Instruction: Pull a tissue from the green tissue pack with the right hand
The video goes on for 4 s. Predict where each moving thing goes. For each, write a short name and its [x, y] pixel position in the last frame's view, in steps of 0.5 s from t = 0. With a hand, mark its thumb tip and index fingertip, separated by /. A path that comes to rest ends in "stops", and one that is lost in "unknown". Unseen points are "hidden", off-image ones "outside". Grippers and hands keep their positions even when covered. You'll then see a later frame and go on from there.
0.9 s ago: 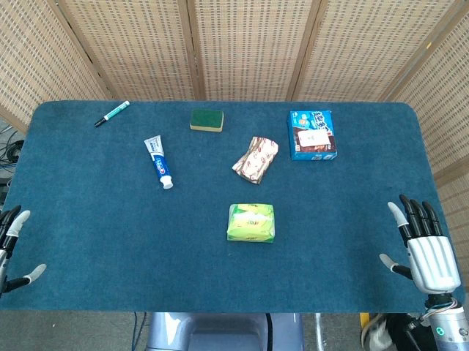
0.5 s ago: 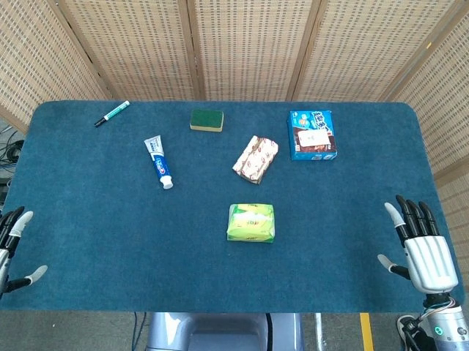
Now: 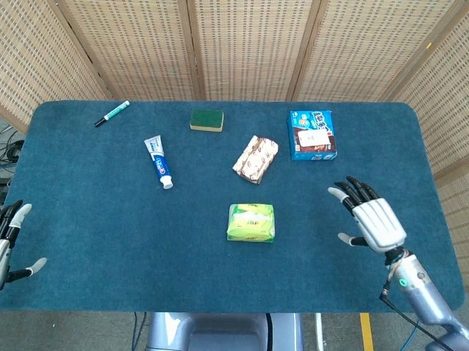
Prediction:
white tissue: [251, 216] [251, 216] [251, 216] [251, 217] [256, 208] [278, 179] [301, 170] [294, 197] [297, 205]
left robot hand: [45, 259]/[30, 205] [40, 254]/[21, 200] [38, 253]/[19, 199] [37, 253]/[18, 199] [37, 253]/[17, 199] [38, 254]/[18, 199] [39, 254]/[21, 200] stops
right robot hand: [339, 235]/[329, 189] [287, 216]/[278, 192] [270, 221]/[264, 205] [258, 223]/[256, 214] [261, 205]/[260, 199] [288, 169]/[286, 161] [313, 162]/[312, 155] [309, 201]/[303, 183] [329, 219]/[316, 175]

